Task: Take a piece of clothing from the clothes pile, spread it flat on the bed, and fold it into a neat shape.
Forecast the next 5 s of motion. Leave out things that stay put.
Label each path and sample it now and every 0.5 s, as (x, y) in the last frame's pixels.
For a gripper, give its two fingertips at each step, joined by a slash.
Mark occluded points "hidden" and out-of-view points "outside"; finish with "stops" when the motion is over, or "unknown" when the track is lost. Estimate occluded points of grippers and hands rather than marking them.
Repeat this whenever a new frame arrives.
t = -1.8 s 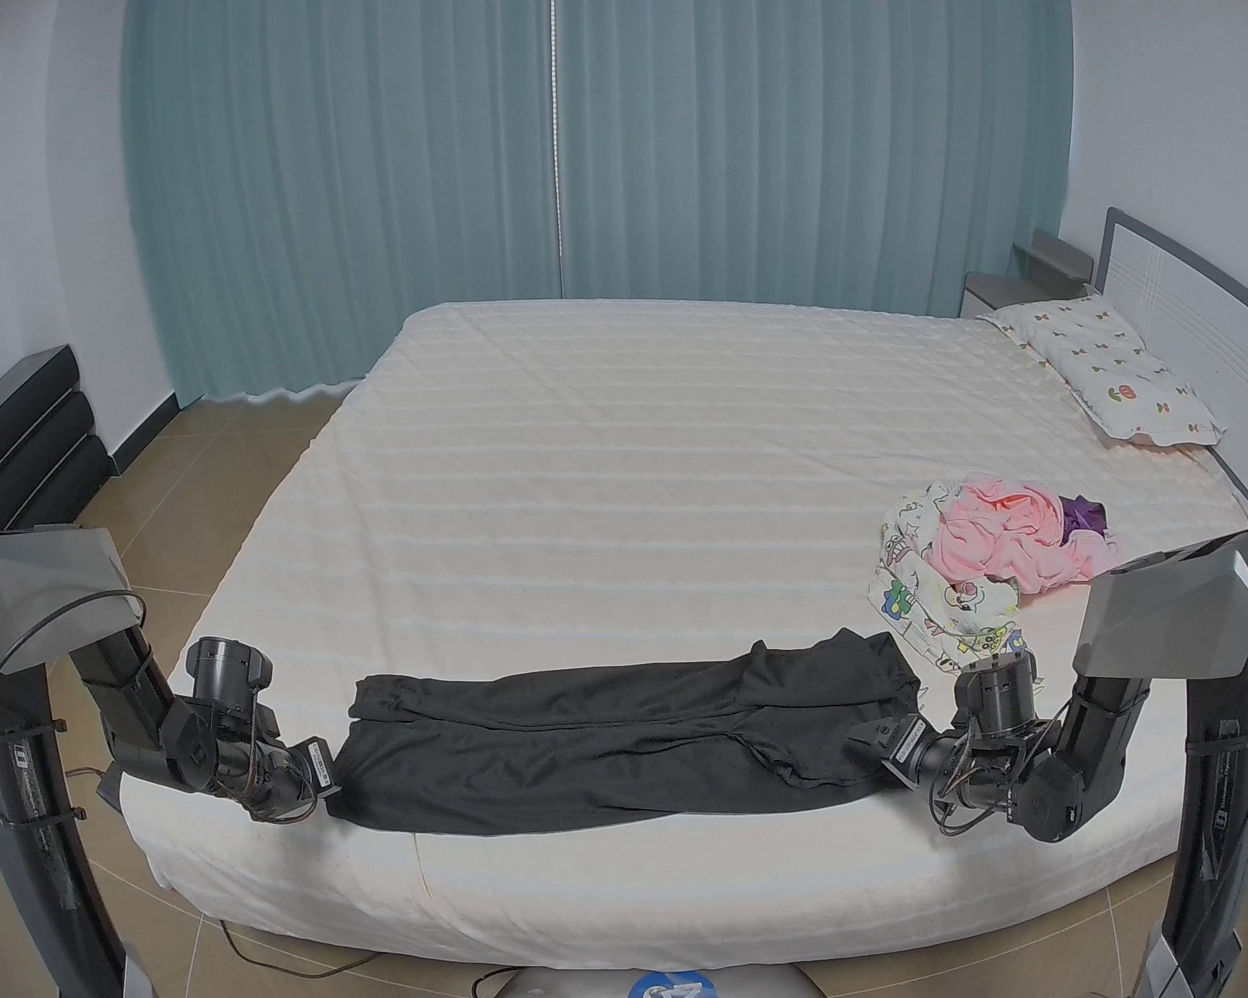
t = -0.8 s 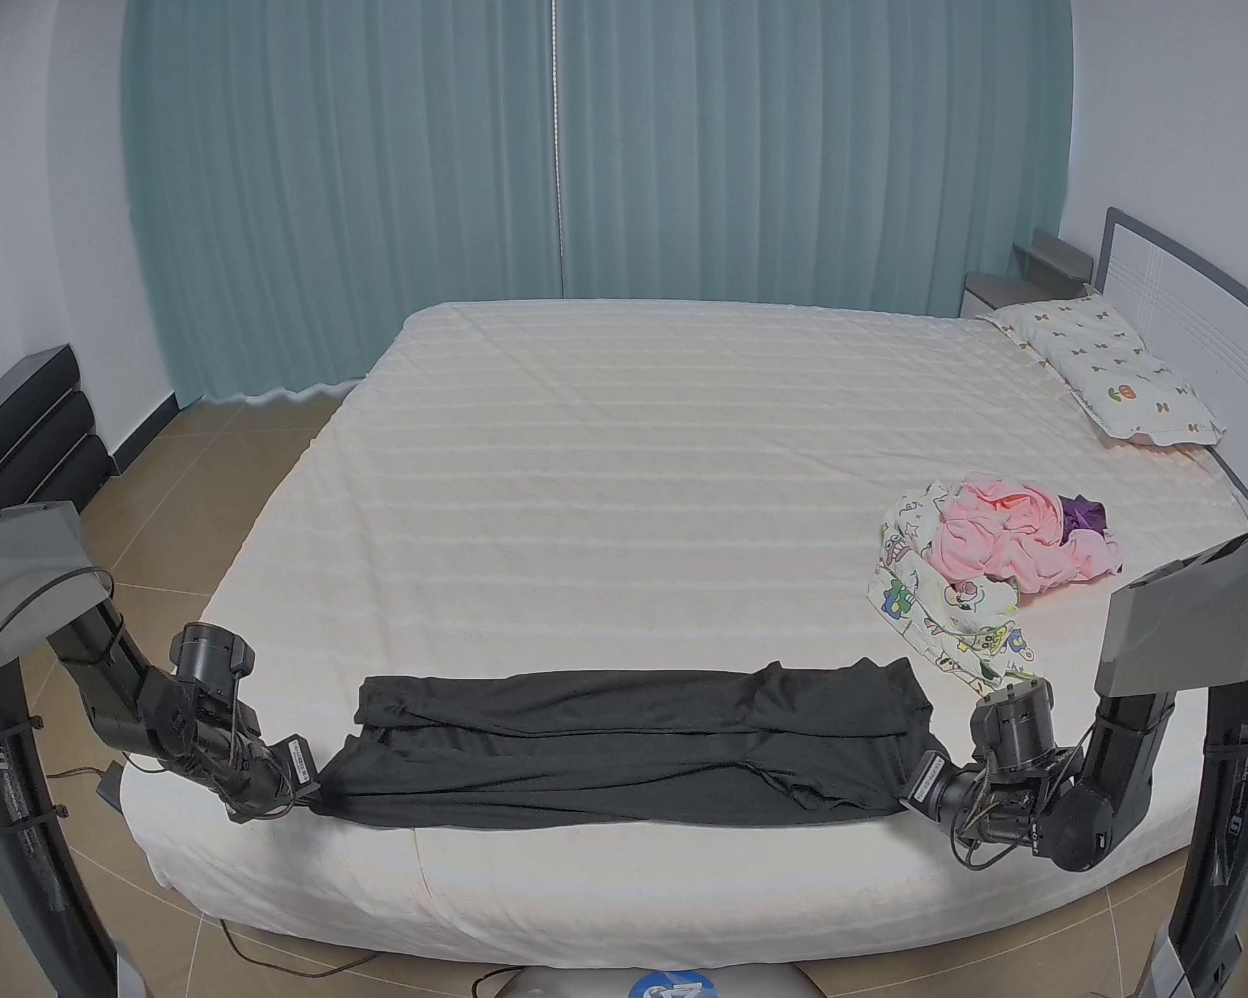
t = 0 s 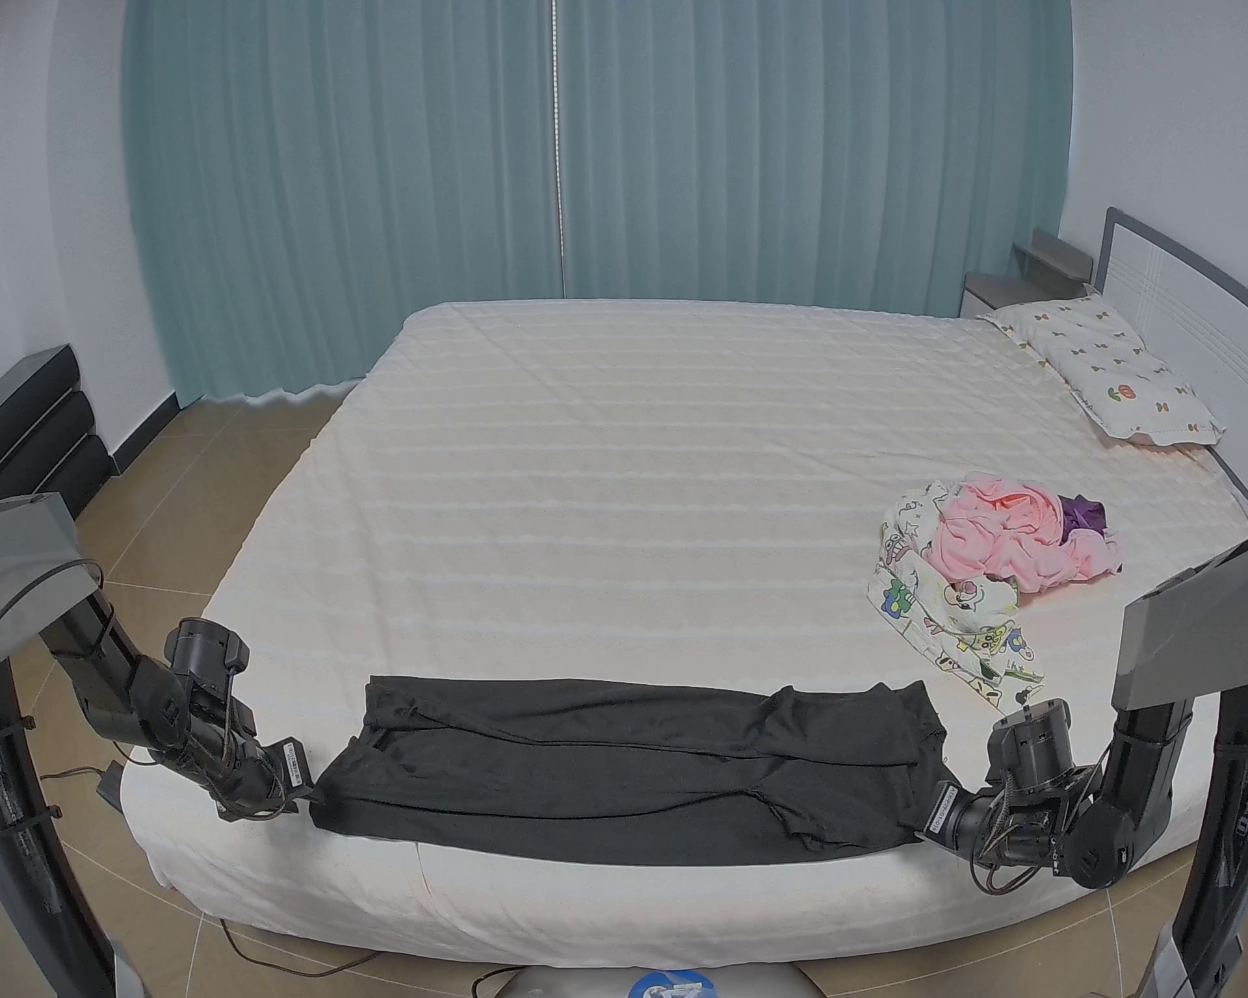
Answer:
robot's left gripper: (293, 809)/(330, 795) (276, 750)/(341, 705) (343, 724)/(410, 678) (380, 718)/(393, 707) (373, 718)/(377, 715) (371, 715)/(375, 712) (372, 712)/(376, 708) (372, 711)/(376, 707) (372, 709)/(376, 706) (370, 700)/(374, 697) (368, 699)/(372, 695)
robot's right gripper: (900, 808)/(934, 826) (925, 718)/(980, 763) (948, 702)/(999, 750) (960, 701)/(1008, 748) (955, 681)/(1000, 734) (898, 683)/(938, 744) (865, 704)/(905, 767) (864, 694)/(905, 756) (885, 725)/(887, 729) (899, 694)/(901, 698) (887, 697)/(914, 737)

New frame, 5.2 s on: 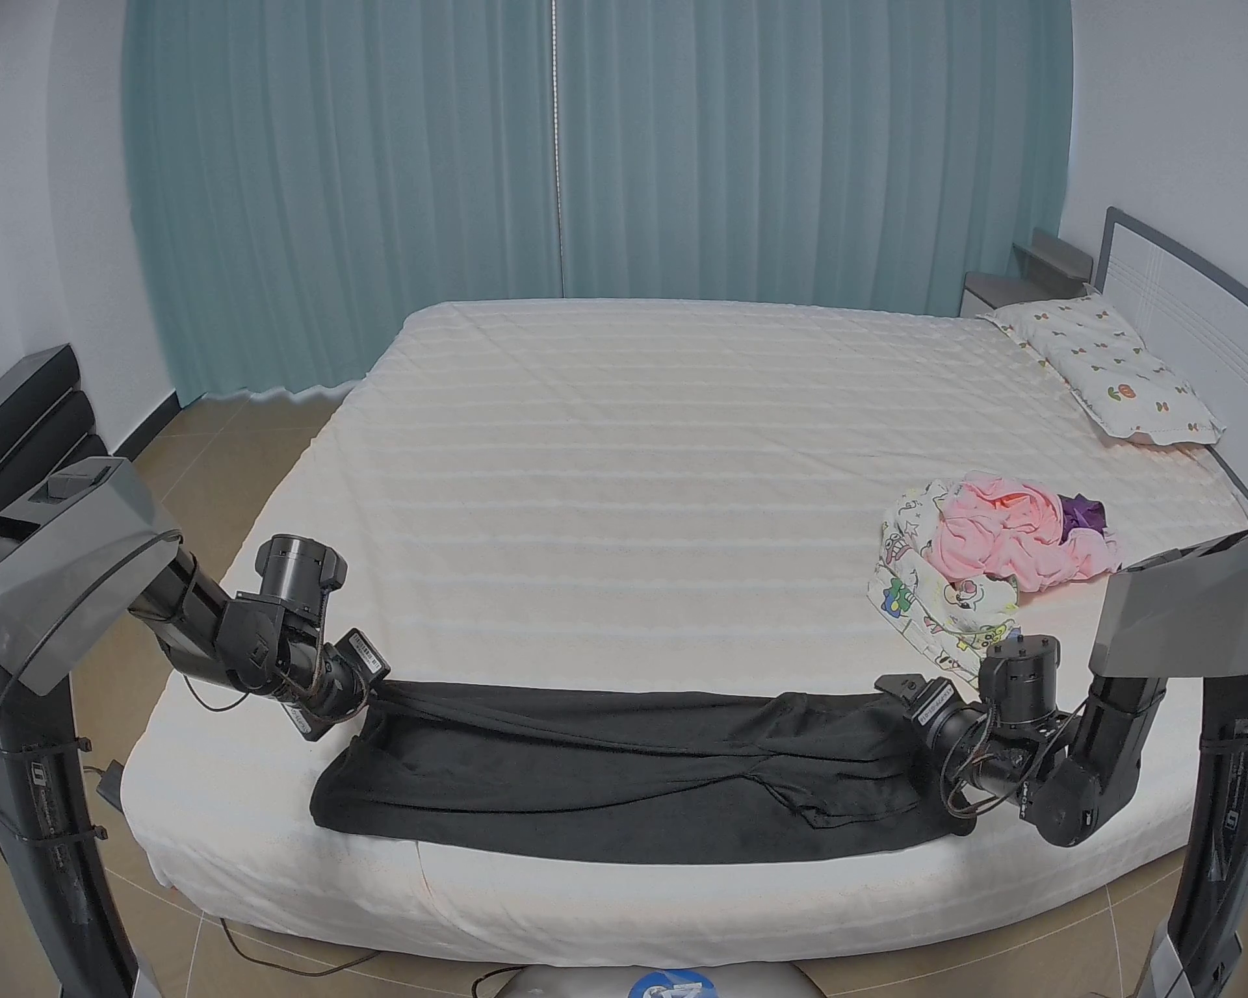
black trousers: (642, 772) (642, 772) (642, 772) (641, 771) (639, 761) (638, 745) (639, 741) (640, 769) (640, 779) stops
robot's left gripper: (368, 698)/(372, 695) (368, 695)/(372, 691) (368, 694)/(372, 690) (364, 690)/(368, 686) (356, 645)/(360, 641) (361, 630)/(363, 626) (364, 624)/(367, 620) (360, 677)/(364, 674) (364, 733)/(369, 730) (320, 763)/(395, 734) (321, 749)/(390, 714)
robot's right gripper: (886, 672)/(926, 735) (896, 671)/(934, 735) (904, 697)/(910, 706) (924, 693)/(926, 696) (941, 644)/(942, 647) (949, 643)/(950, 646) (962, 634)/(963, 638) (953, 680)/(955, 683) (938, 738)/(940, 741) (921, 716)/(966, 762) (930, 706)/(973, 754)

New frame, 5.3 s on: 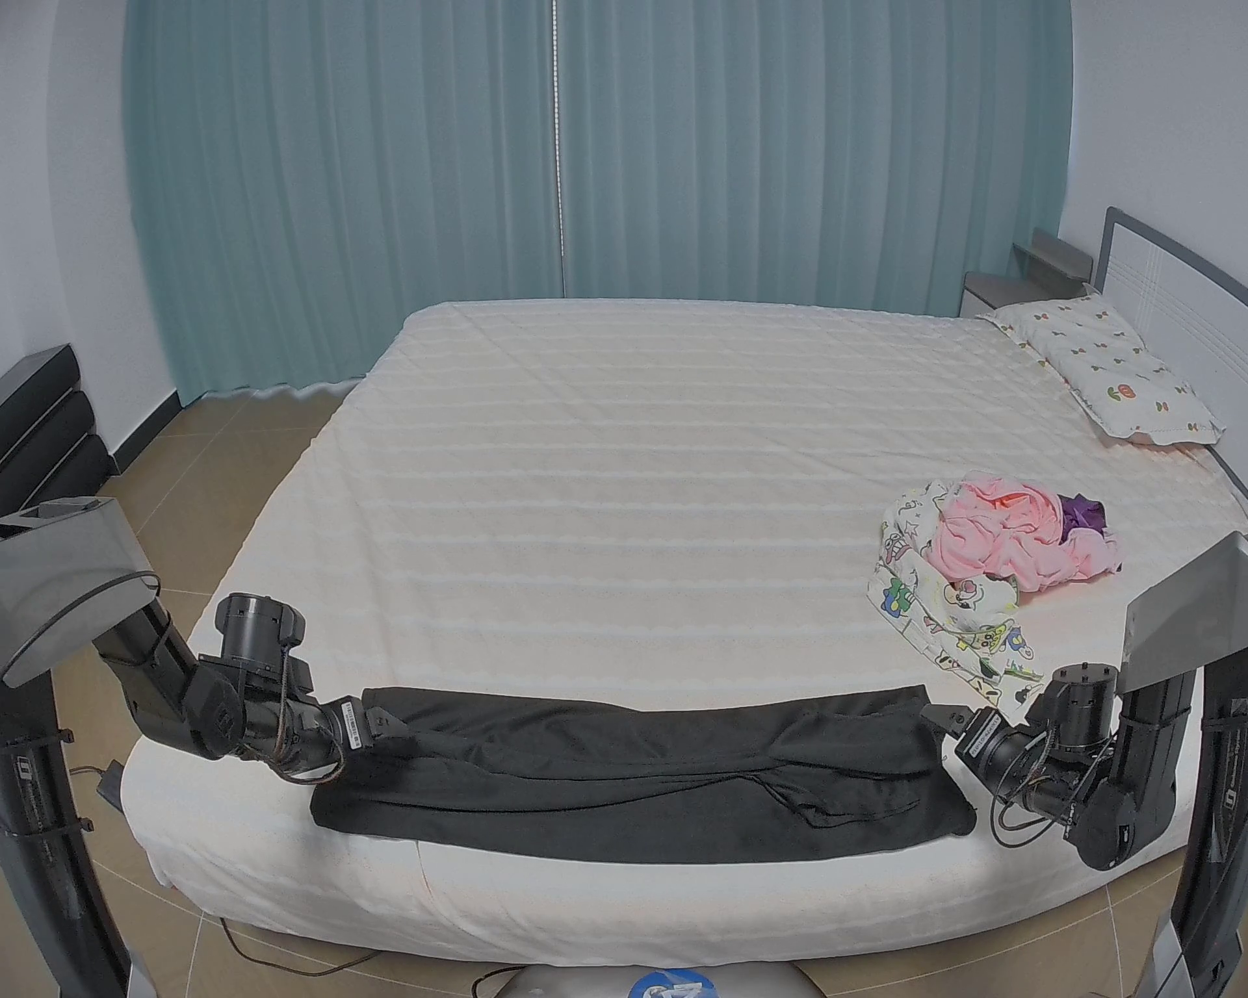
black trousers: (640, 780) (640, 780) (640, 780) (640, 780) (647, 776) (614, 780) (580, 785) (536, 787) (527, 794) (536, 795) (546, 795)
robot's left gripper: (337, 756)/(410, 735) (360, 755)/(427, 748) (384, 753)/(389, 753) (380, 741)/(385, 740) (399, 729)/(404, 728) (404, 725)/(409, 724) (459, 729)/(465, 727) (536, 720)/(542, 718) (587, 741)/(594, 739) (638, 749)/(644, 747) (622, 774)/(708, 722)

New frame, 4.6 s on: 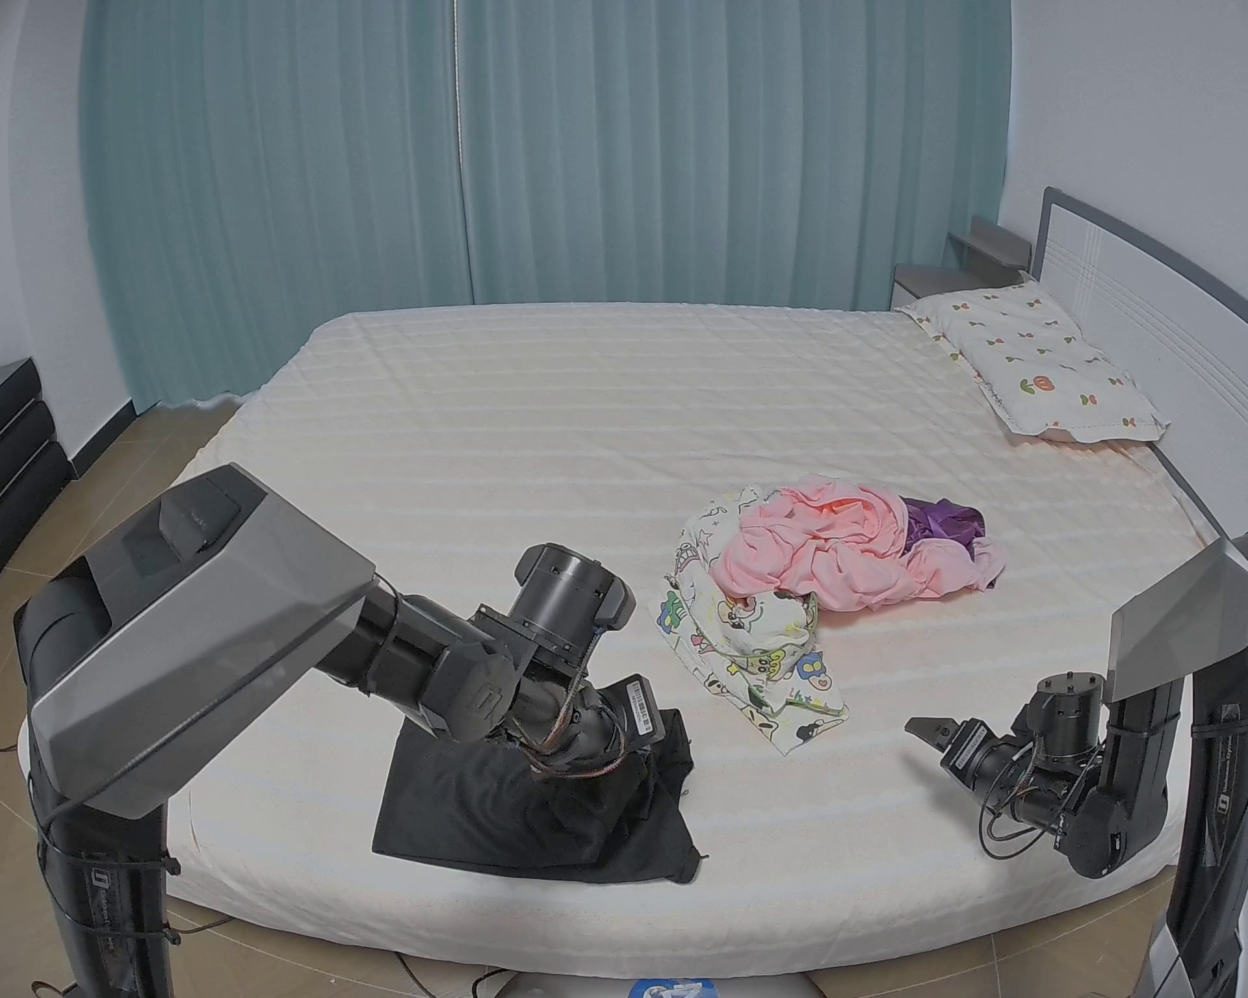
black trousers: (538, 795) (548, 795) (548, 795) (549, 786) (550, 768) (575, 762) (634, 763) (690, 765) (745, 768) (759, 768) (761, 768)
robot's left gripper: (642, 749)/(648, 747) (607, 768)/(693, 710) (494, 759)/(566, 689) (456, 788)/(522, 718) (454, 780)/(519, 709) (419, 760)/(477, 686) (401, 747)/(454, 671) stops
robot's right gripper: (913, 720)/(958, 766) (910, 722)/(956, 768) (909, 726)/(955, 772) (905, 728)/(951, 774) (902, 730)/(949, 774) (878, 717)/(934, 756) (811, 736)/(886, 757) (768, 727)/(857, 733) (803, 759)/(894, 748) (883, 776)/(966, 778) (935, 770)/(1007, 785)

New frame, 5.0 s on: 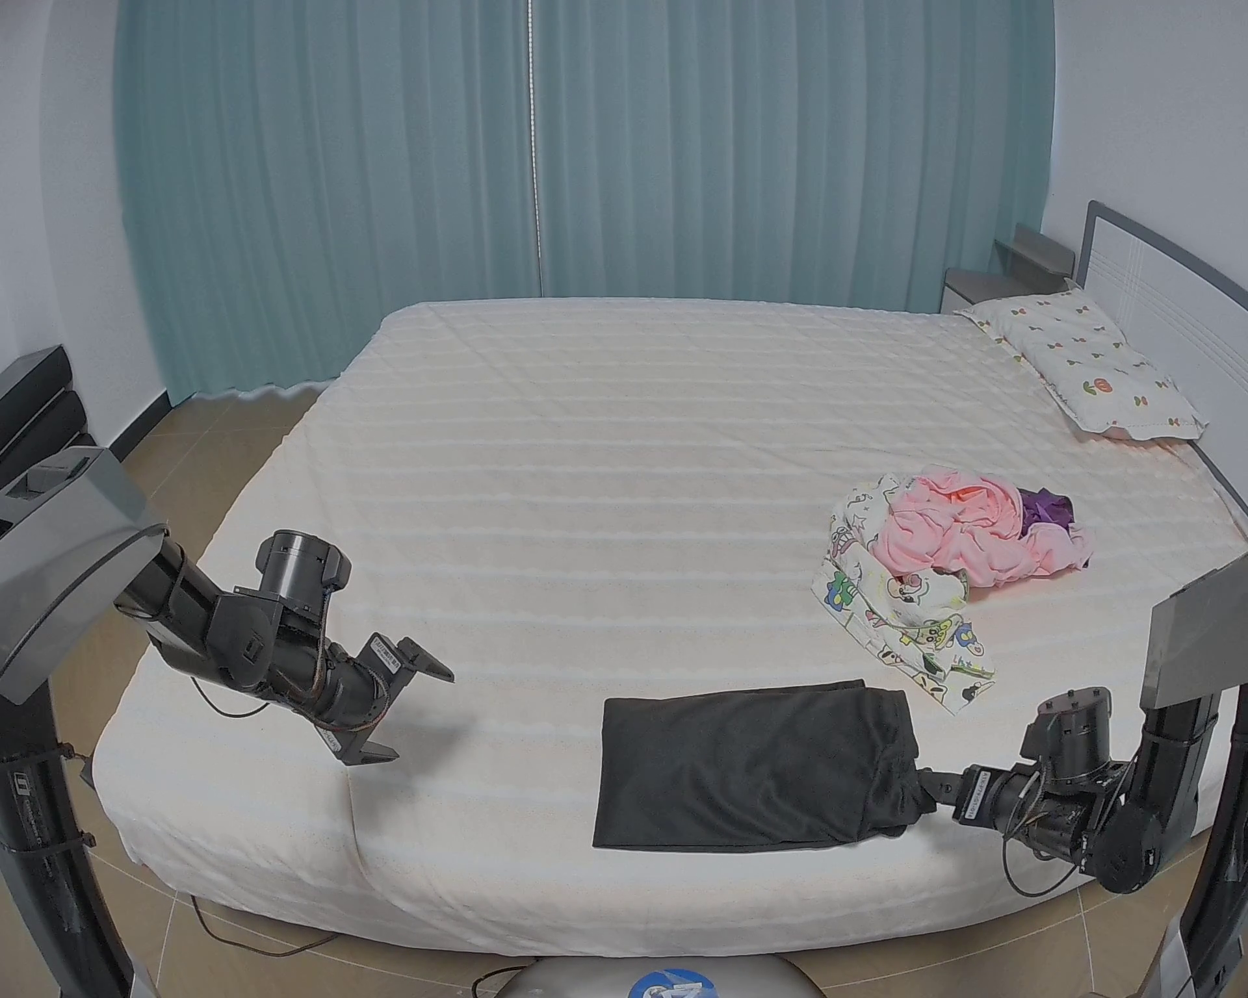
robot's right gripper: (935, 770)/(1007, 785) (942, 741)/(999, 771) (878, 772)/(931, 794) (931, 808)/(943, 813) (921, 730)/(975, 764) (879, 680)/(927, 716) (903, 690)/(905, 692) (917, 677)/(919, 679) (906, 656)/(938, 698) (878, 712)/(923, 737) (836, 732)/(884, 748)

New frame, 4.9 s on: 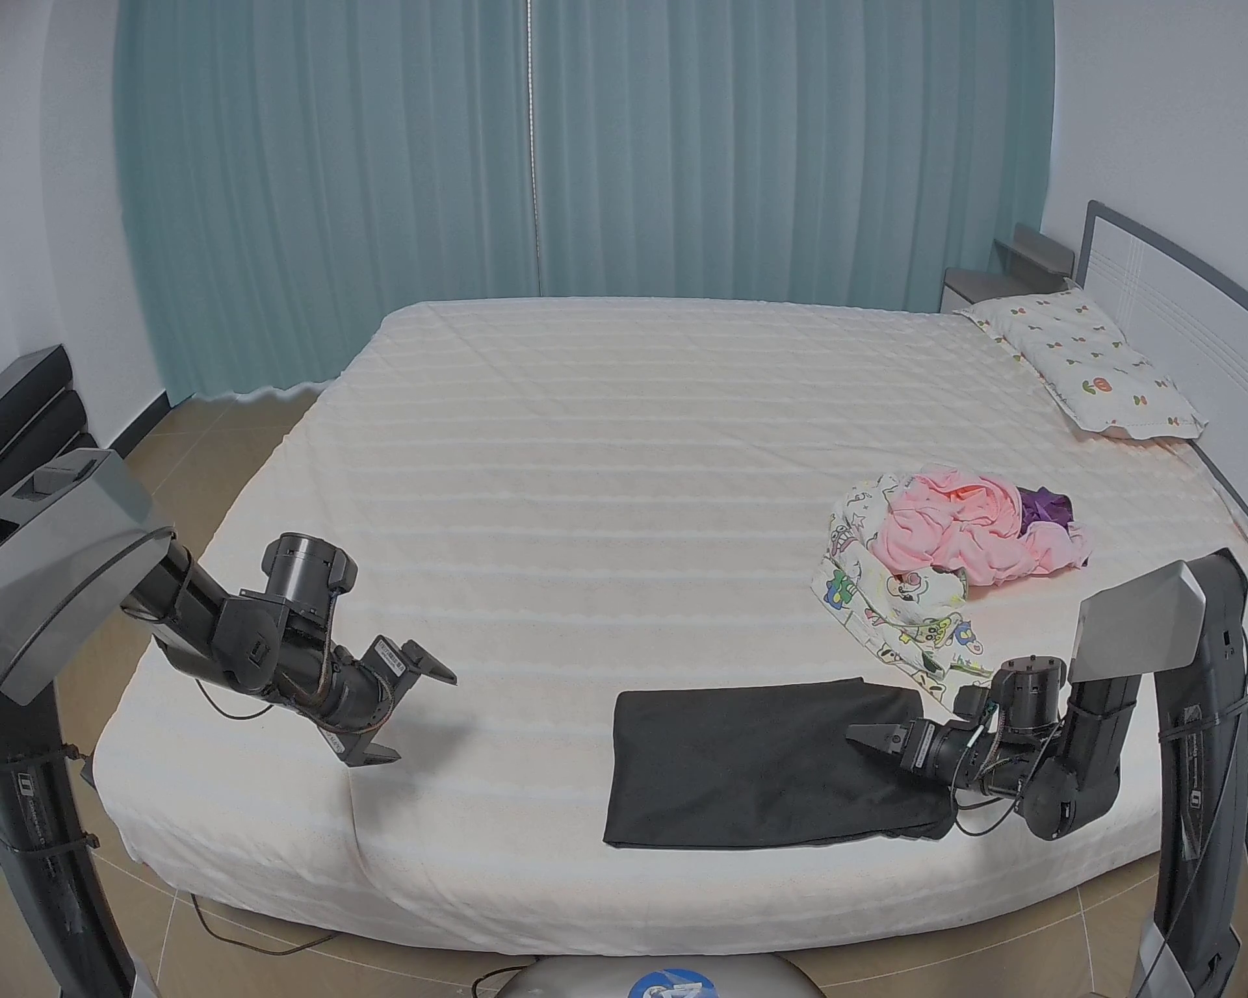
black trousers: (778, 764) (781, 765) (787, 766) (802, 765) (806, 748) (812, 734) (819, 723) (825, 721) (829, 720) (835, 719) (835, 736)
robot's right gripper: (847, 728)/(894, 746) (849, 748)/(856, 749) (876, 744)/(880, 745) (893, 743)/(897, 745) (897, 737)/(900, 739) (913, 700)/(916, 702) (913, 685)/(916, 687) (919, 681)/(922, 683) stops

